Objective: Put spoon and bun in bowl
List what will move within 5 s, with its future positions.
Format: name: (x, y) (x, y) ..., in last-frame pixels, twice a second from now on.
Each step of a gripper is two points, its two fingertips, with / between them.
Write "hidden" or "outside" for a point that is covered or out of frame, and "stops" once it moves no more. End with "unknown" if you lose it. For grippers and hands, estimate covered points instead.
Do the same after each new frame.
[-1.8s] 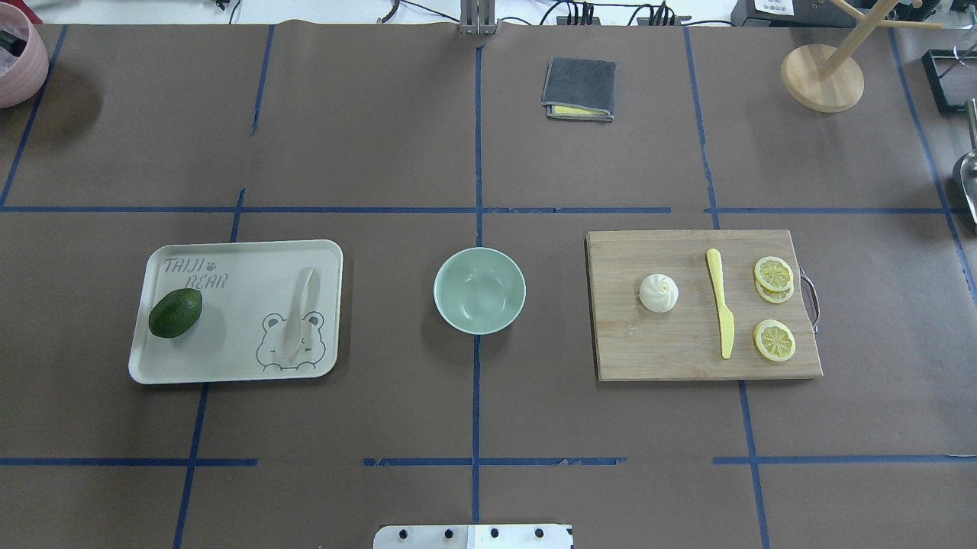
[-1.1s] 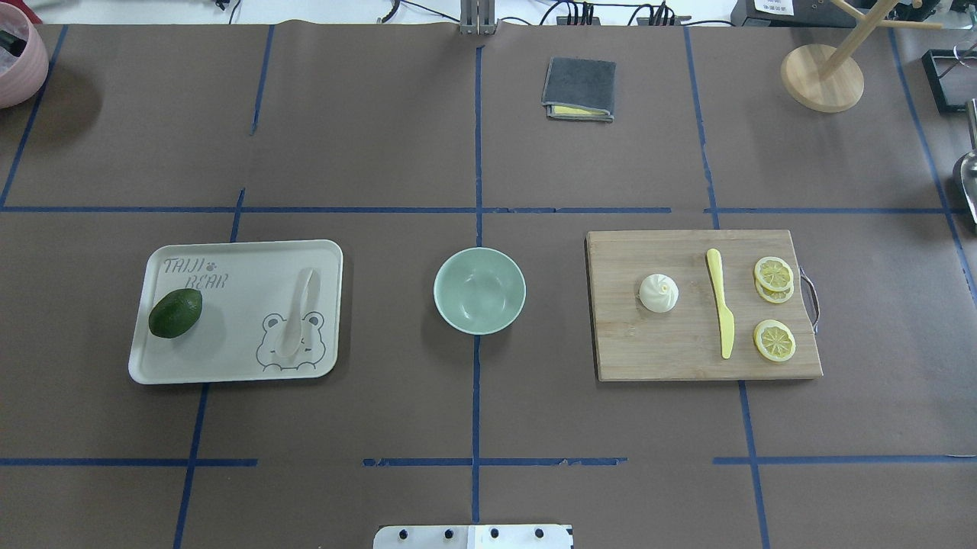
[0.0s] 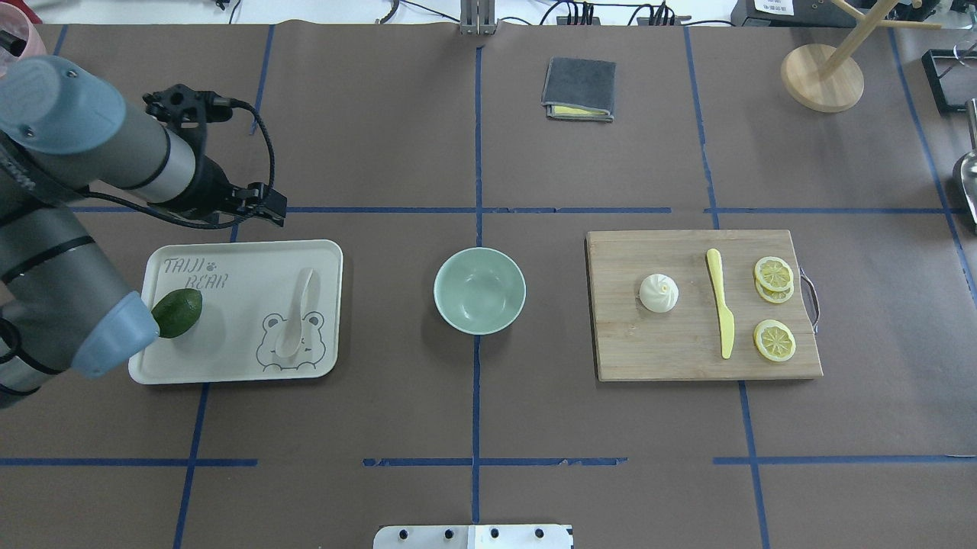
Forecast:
white ceramic spoon: (296, 317) (296, 317) (296, 317) (296, 317) (295, 317) (289, 317) (280, 316) (280, 311) (316, 269) (356, 250) (397, 234)
robot's left gripper: (219, 219)/(279, 221) (270, 261)/(323, 261) (277, 274)/(324, 274) (277, 282)/(322, 283) (281, 290)/(322, 291) (287, 295)/(308, 295) (289, 297)/(293, 297) (284, 287)/(288, 287) (310, 234)/(315, 233) (354, 209)/(358, 208) (388, 195)/(392, 194)
robot's right gripper: outside outside (934, 141)/outside (880, 133)/(940, 141) (858, 121)/(918, 132) (852, 120)/(912, 130) (827, 118)/(887, 130) (766, 144)/(827, 155) (669, 201)/(729, 209) (636, 258)/(694, 261) (634, 278)/(687, 280)

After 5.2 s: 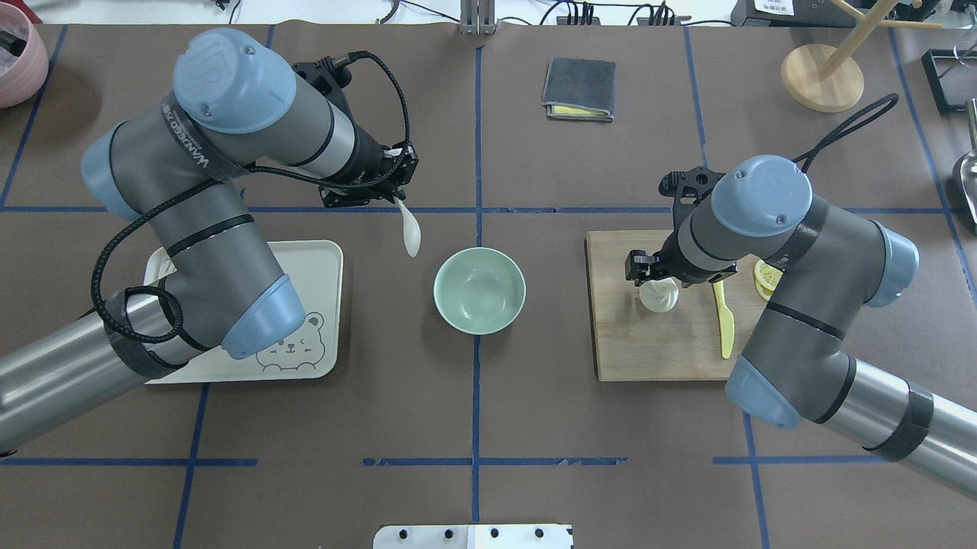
white ceramic spoon: (409, 229) (448, 221) (464, 231) (471, 246) (478, 262) (485, 277) stops
white steamed bun: (658, 293) (658, 292) (659, 286) (654, 270) (649, 254) (644, 238) (585, 254) (529, 278) (484, 299) (487, 308) (494, 304)
robot's left gripper: (397, 195)/(401, 193) (433, 188)/(437, 186) (450, 204)/(453, 202) (467, 235)/(471, 233) (459, 245)/(477, 234) (414, 229)/(467, 203) (321, 196)/(383, 183) (226, 129)/(293, 130) (128, 84)/(199, 96) (44, 51)/(120, 72) outside/(26, 66)
robot's right gripper: (637, 280)/(683, 281) (655, 285)/(661, 285) (658, 274)/(664, 274) (664, 247)/(670, 247) (664, 239)/(669, 239) (642, 227)/(647, 227) (585, 237)/(590, 237) (512, 280)/(517, 280) (482, 280)/(487, 281) (472, 269)/(490, 271) (458, 251)/(520, 259)

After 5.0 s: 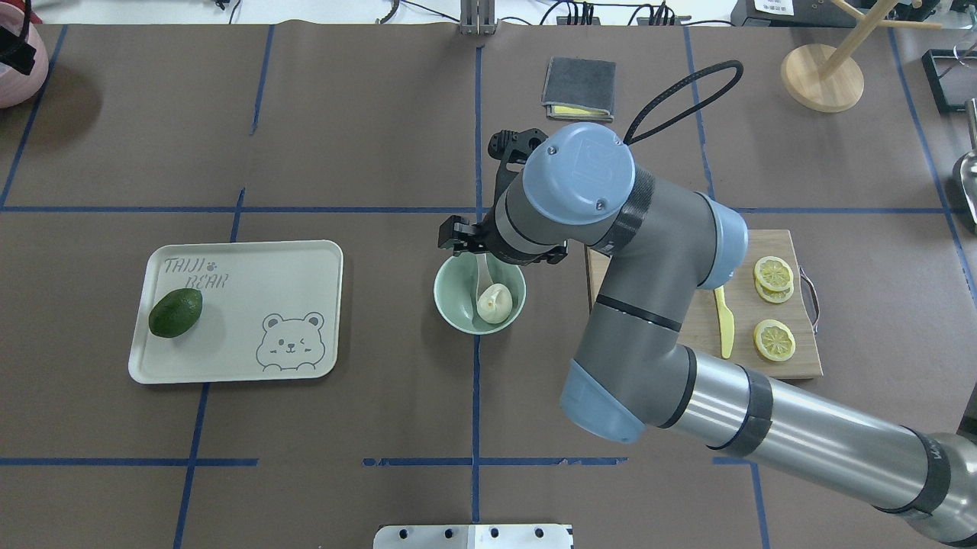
robot's left gripper: outside/(23, 66) outside outside outside outside outside outside outside stops
robot's right gripper: (460, 250)/(521, 258) (548, 230)/(615, 228) (722, 192)/(790, 183) (941, 182)/outside outside outside outside outside outside outside outside

